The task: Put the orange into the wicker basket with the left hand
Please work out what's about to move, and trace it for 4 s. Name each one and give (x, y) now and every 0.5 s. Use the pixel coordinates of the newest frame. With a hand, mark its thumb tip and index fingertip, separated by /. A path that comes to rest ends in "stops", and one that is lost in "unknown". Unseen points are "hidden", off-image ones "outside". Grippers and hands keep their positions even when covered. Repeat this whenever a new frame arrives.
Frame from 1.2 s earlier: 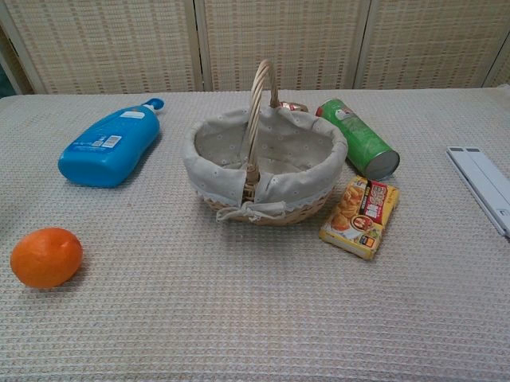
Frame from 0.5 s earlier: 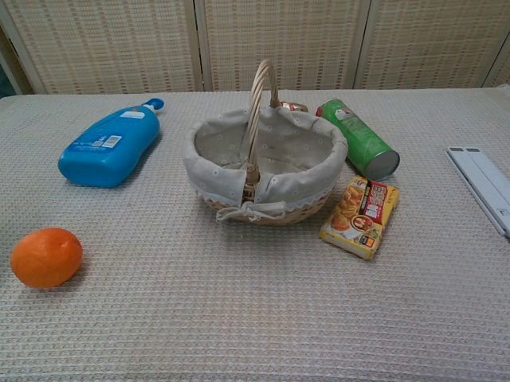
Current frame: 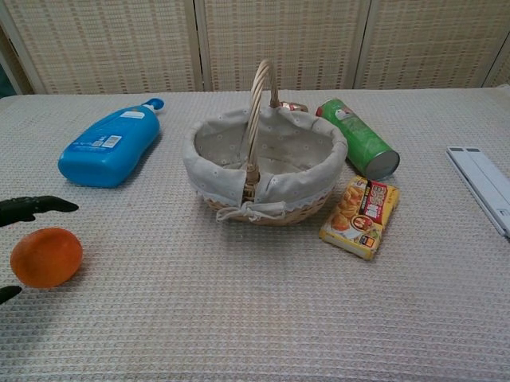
orange: (47, 258) (68, 255) (58, 227) (78, 132) (170, 105) (224, 138) (265, 168) (291, 176) (295, 175)
left robot hand: (21, 289)/(78, 208) (84, 296)/(127, 221) (88, 243)/(105, 208) (113, 141)/(113, 129) (203, 113)/(201, 103) (231, 123)/(240, 76) (194, 141)/(217, 72) (130, 154)/(162, 93) outside

